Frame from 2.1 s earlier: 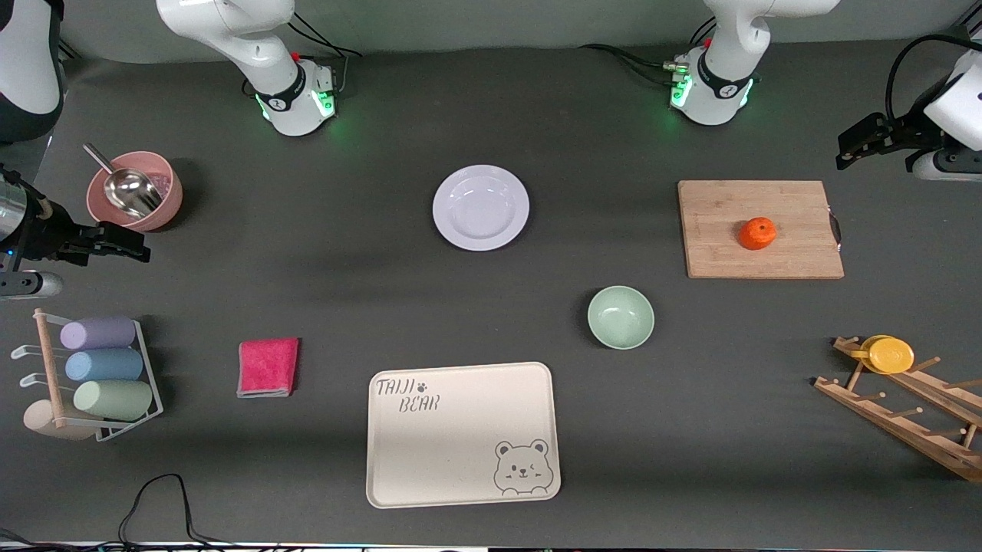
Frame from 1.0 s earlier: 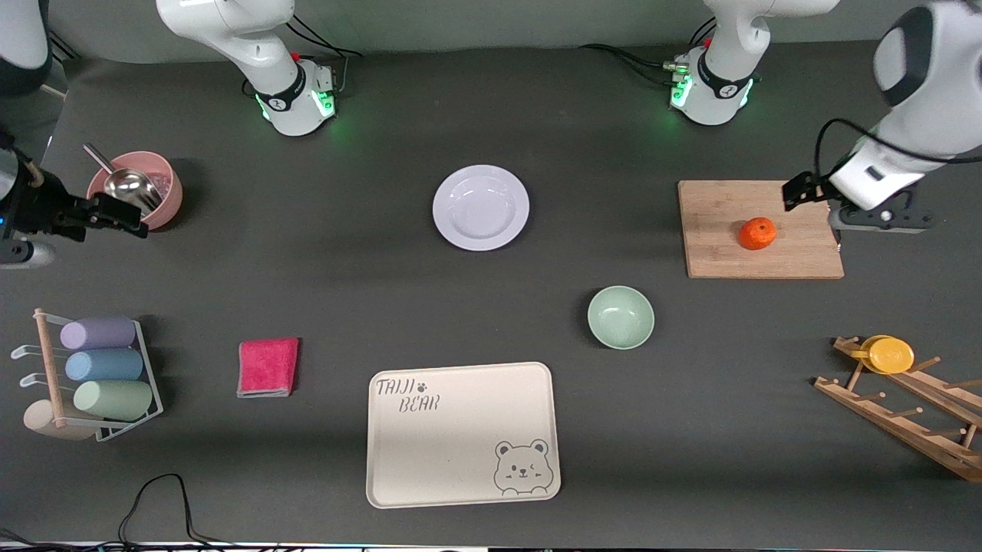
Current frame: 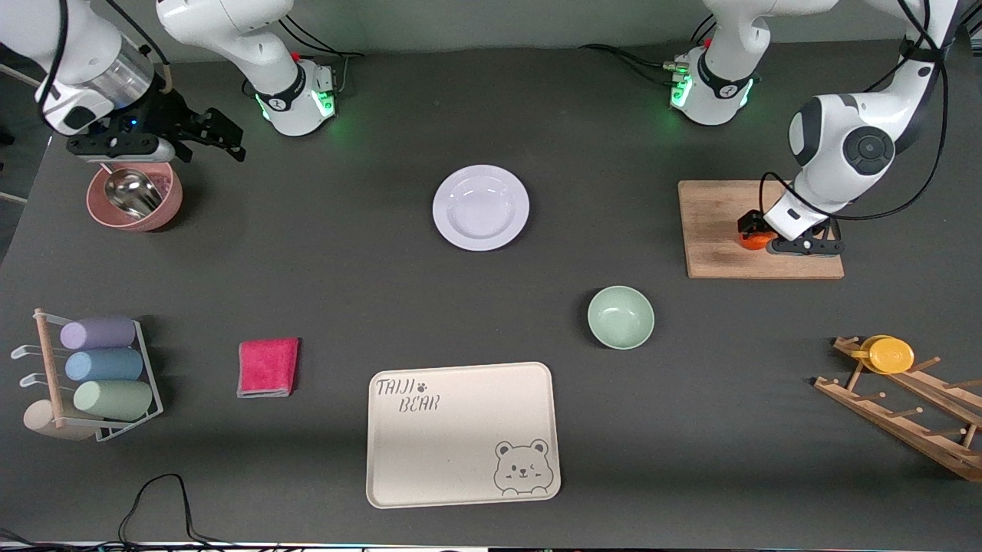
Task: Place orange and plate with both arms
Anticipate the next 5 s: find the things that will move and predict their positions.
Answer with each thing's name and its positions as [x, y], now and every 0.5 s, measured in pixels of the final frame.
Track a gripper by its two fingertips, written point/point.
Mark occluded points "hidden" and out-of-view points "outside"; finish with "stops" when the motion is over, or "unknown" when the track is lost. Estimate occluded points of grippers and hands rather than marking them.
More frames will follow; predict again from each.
orange: [758, 233] [758, 233] [773, 216] [788, 200] [751, 169] hidden hidden hidden hidden hidden hidden
robot's left gripper: [746, 235]/[788, 237] [747, 236]/[778, 237] [751, 231]/[780, 232] [798, 204]/[834, 203] [741, 178]/[778, 173] [622, 130]/[659, 122] [505, 144]/[538, 134] [468, 183]/[497, 173] [454, 213]/[479, 205] [448, 217]/[482, 206] [453, 225]/[490, 214]
robot's right gripper: [193, 158]/[243, 157] [222, 148]/[268, 146] [257, 168]/[286, 157] [308, 188]/[320, 173] [339, 208]/[343, 190] [353, 214]/[356, 198] [354, 216]/[357, 202] [357, 215]/[360, 204] stops

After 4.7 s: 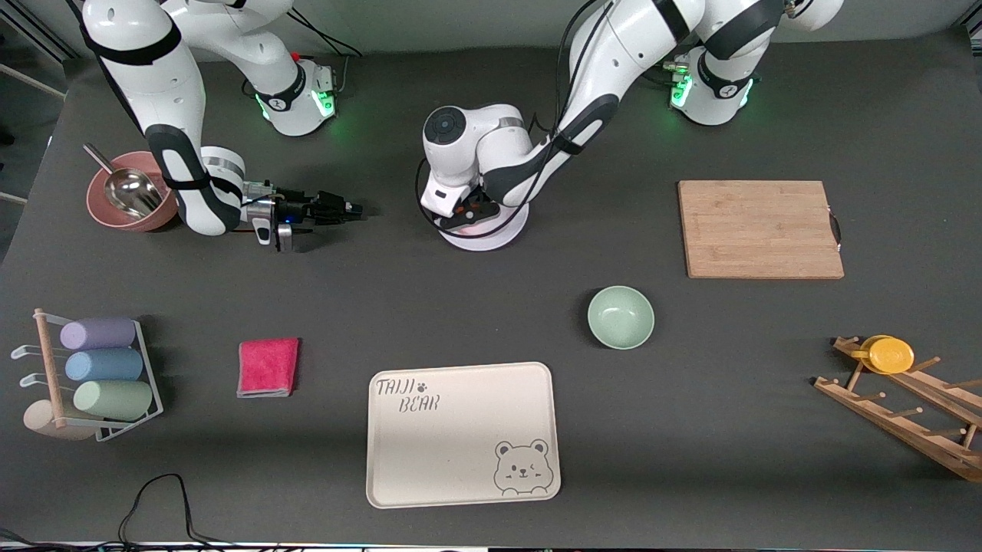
orange: hidden hidden hidden [465, 210] [465, 210] [467, 213] [469, 225] [470, 237] [471, 279] [467, 361] [466, 417]
pale lavender plate: [480, 207] [480, 207] [480, 207] [480, 207] [481, 207] [482, 210] [482, 221] [482, 233] [483, 276] [480, 356] [479, 412]
robot's left gripper: [447, 217]/[483, 206] [464, 232]/[503, 221] [564, 262]/[611, 243] [721, 265]/[775, 249] [883, 238]/[946, 232] [886, 210]/[951, 207] [847, 183]/[912, 183] [840, 185]/[904, 186] [828, 185]/[891, 187] [829, 177]/[892, 179] [816, 173]/[878, 174]
robot's right gripper: [360, 215]/[362, 209] [363, 216]/[365, 211] [395, 218]/[396, 213] [425, 220]/[427, 215] [440, 222]/[442, 217] [442, 220]/[443, 220] [442, 230]/[442, 229] [429, 232]/[429, 231] [433, 289]/[433, 288] [416, 381]/[415, 380] [426, 432]/[425, 432]

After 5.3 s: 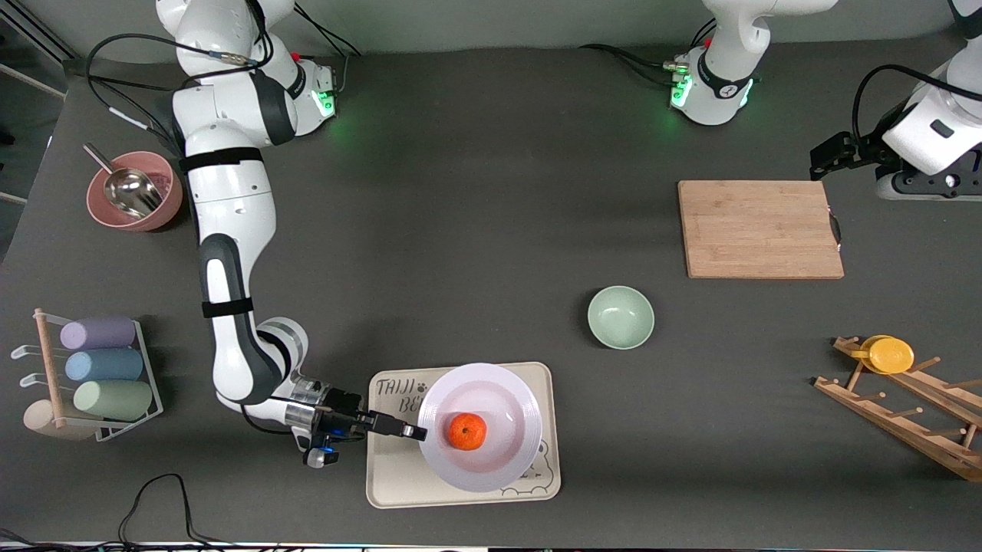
robot's left gripper: [815, 176]/[875, 176] [813, 190]/[872, 190] [816, 196]/[875, 196] [813, 201]/[872, 201] [816, 204]/[874, 203] stops
robot's right gripper: [428, 435]/[428, 435] [428, 430]/[428, 430] [426, 429]/[426, 429] [426, 430]/[427, 428] [424, 430]/[426, 426] [424, 424]/[428, 420] [404, 420]/[415, 414] [347, 416]/[372, 404] [227, 392]/[271, 375] [123, 301]/[178, 288] [98, 257]/[155, 249]

